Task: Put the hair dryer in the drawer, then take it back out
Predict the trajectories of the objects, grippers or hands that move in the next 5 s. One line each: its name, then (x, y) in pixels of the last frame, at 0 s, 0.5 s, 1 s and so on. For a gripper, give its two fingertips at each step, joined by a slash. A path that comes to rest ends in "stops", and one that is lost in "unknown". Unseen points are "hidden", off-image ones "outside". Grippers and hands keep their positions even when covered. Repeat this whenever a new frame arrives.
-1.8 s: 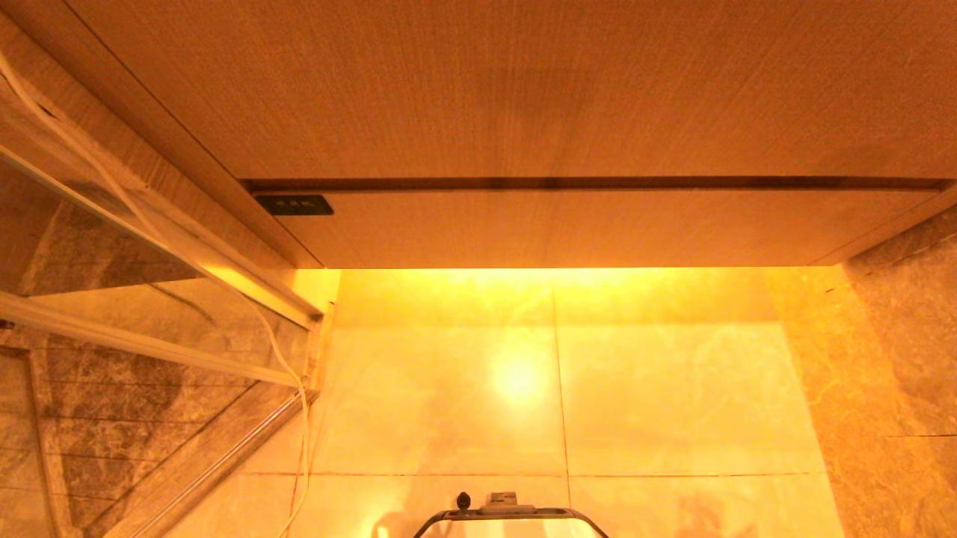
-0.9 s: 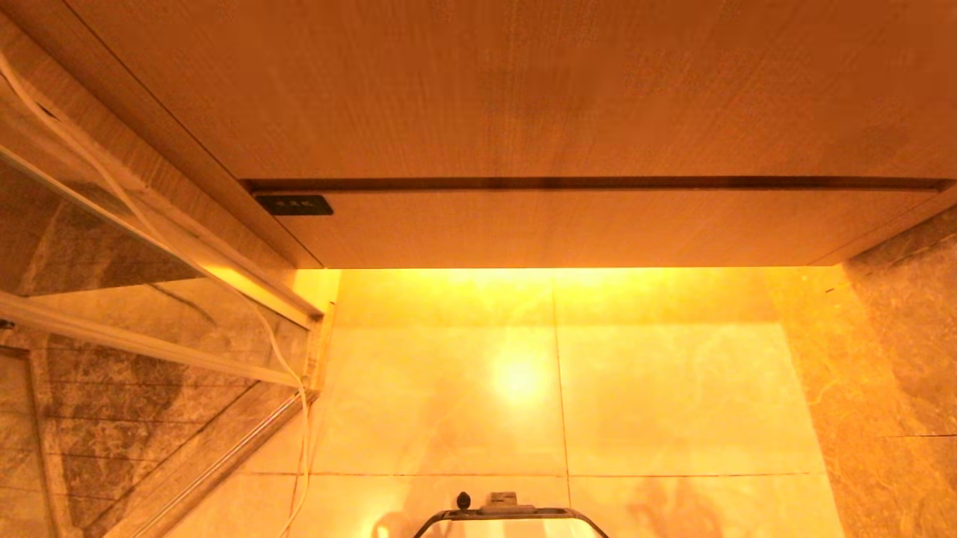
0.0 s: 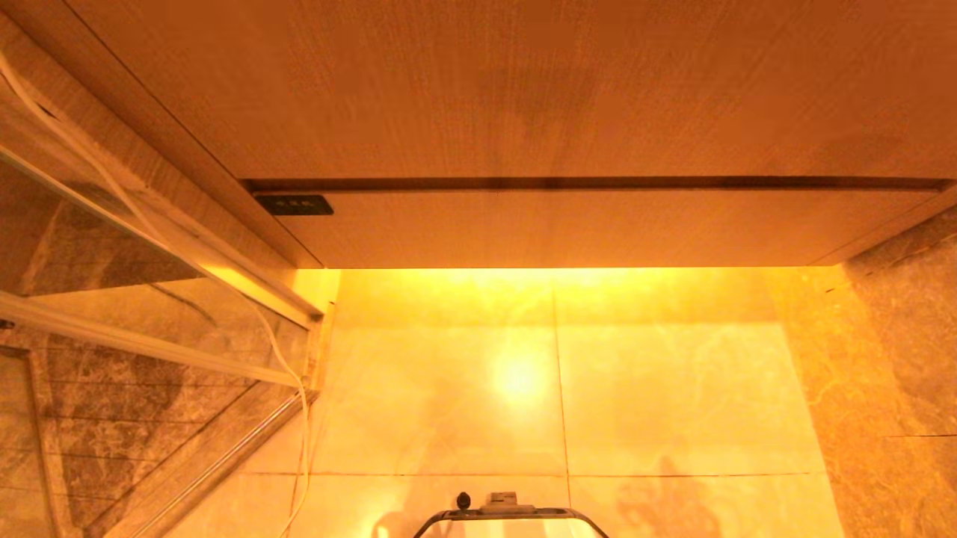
robot's right gripper: outside (921, 365)/(946, 337) (863, 419)/(905, 349) (768, 368)/(807, 279) (708, 289)/(758, 205) (676, 322)/(705, 228) (655, 321)/(669, 231) (657, 345)/(661, 260) (758, 361)/(775, 273) (821, 377)/(852, 284) (840, 374)/(877, 278)

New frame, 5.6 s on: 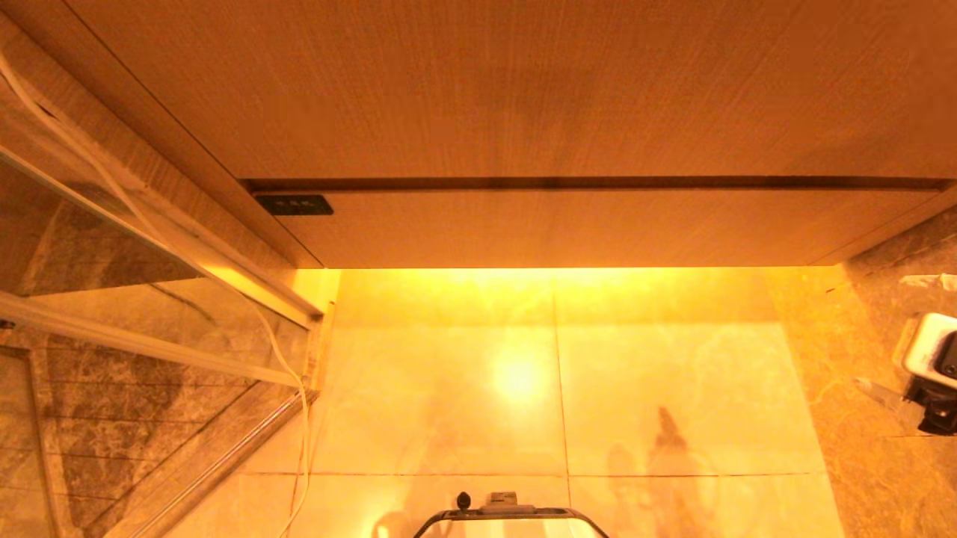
robot's right gripper: (850, 379)/(889, 281) (852, 382)/(893, 283) (856, 387)/(898, 287) (882, 401)/(930, 302) (894, 400)/(948, 300) (858, 386)/(891, 291) (754, 307)/(775, 222) (705, 283)/(724, 202) (672, 262)/(694, 186) (650, 259)/(670, 186) (641, 249)/(661, 180)

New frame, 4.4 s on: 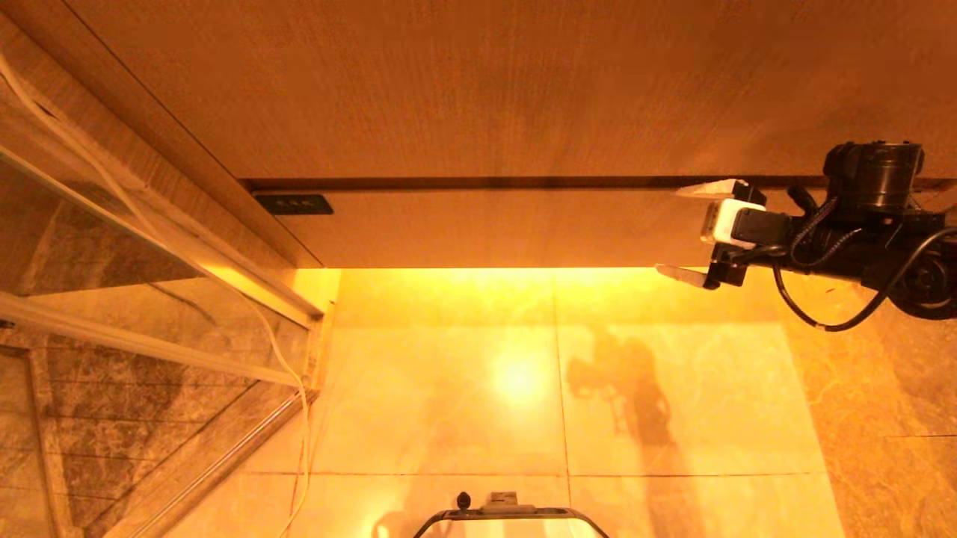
wooden drawer: (586, 227) (586, 227) (586, 227) (586, 230) (587, 236) (588, 254) (591, 279) (593, 307) (596, 333) (597, 346) (598, 356)
white hair dryer: hidden hidden hidden hidden hidden (757, 209) (763, 235) (775, 283) (785, 316) (789, 329) (792, 338)
robot's right gripper: (655, 263)/(674, 189) (643, 251)/(663, 181) (637, 247)/(658, 180) (639, 263)/(658, 200) (646, 278)/(666, 216) (659, 301)/(676, 240) (695, 340)/(708, 272) (775, 404)/(790, 318) (930, 434)/outside outside (956, 427)/outside

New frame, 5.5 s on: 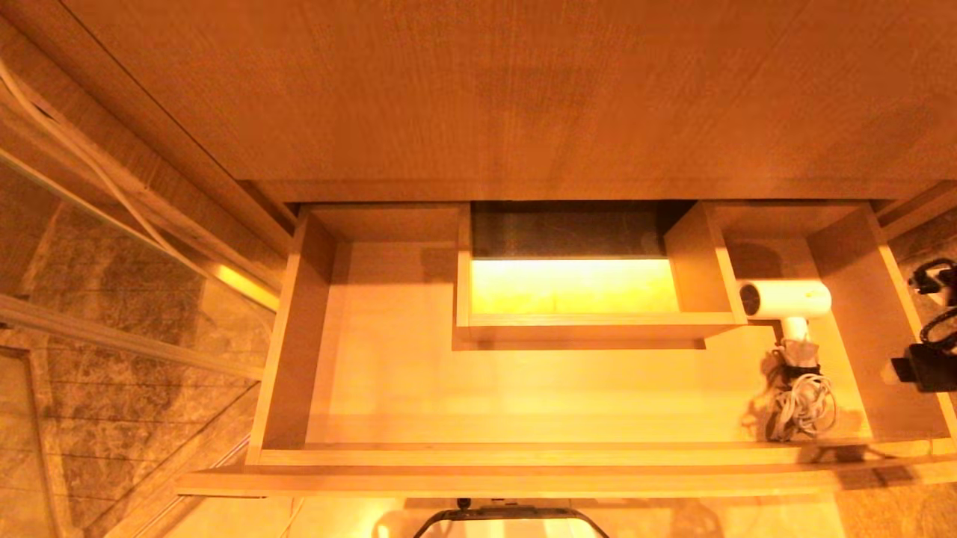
robot's right gripper: (887, 384)/outside (827, 368)/(916, 364) (792, 356)/(870, 352) (766, 348)/(834, 340) (767, 354)/(833, 345) (766, 358)/(830, 347) (755, 357)/(813, 343) (751, 360)/(807, 345) (756, 357)/(805, 344) (773, 349)/(797, 343) (785, 344)/(811, 337)

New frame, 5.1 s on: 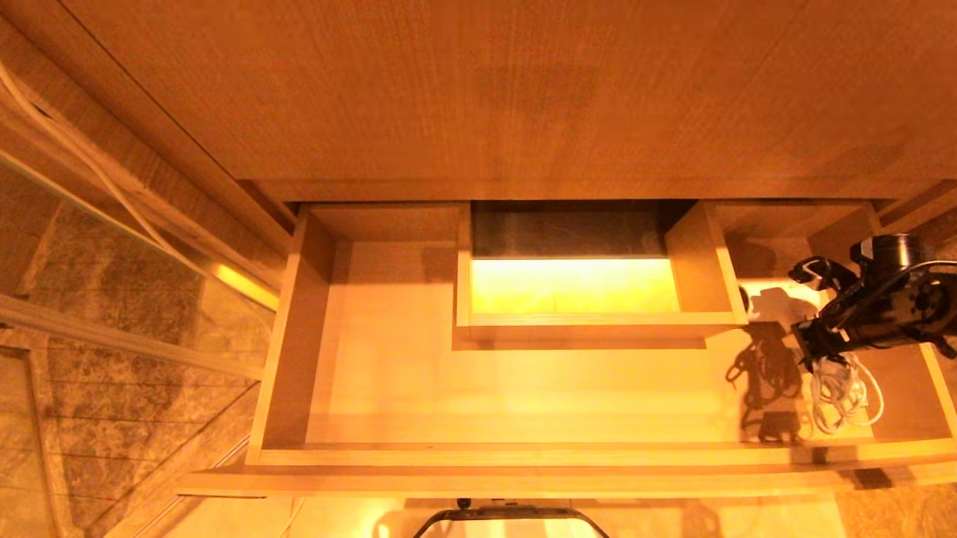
white hair dryer: (809, 338) (827, 331) (867, 325) (906, 310) (945, 291) hidden hidden hidden hidden hidden hidden
robot's right gripper: (787, 343)/(813, 337) (807, 339)/(835, 332) (848, 338)/(879, 330) (904, 340)/(943, 332) outside outside outside outside stops

